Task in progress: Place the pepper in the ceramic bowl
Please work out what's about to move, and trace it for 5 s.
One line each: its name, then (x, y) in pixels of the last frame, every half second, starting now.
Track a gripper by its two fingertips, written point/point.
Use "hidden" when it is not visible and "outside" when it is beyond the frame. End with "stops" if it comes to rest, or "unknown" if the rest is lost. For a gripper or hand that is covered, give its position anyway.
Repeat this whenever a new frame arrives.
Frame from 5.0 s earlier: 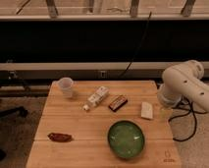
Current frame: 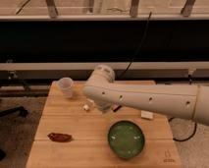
robot's right gripper: (110, 123)/(99, 101) (106, 123)/(93, 103) (98, 124)/(84, 105) (90, 125)/(75, 108) (85, 127)/(70, 110) (81, 129)/(65, 113) (78, 131)/(62, 116) (77, 133)/(60, 119) (76, 135)/(59, 121) (76, 136)/(59, 123) (76, 136)/(59, 124)

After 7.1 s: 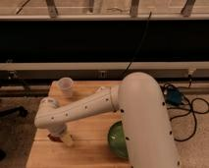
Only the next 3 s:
dark red pepper: (60, 138) (60, 137) (59, 136) (59, 135) (59, 134) (58, 133) (58, 132)
robot's right gripper: (70, 146)/(55, 130) (67, 146)/(56, 133) (62, 142)/(59, 138) (62, 140)/(58, 136) (64, 137)/(60, 133) (65, 134)/(61, 130) (65, 131)/(61, 128)

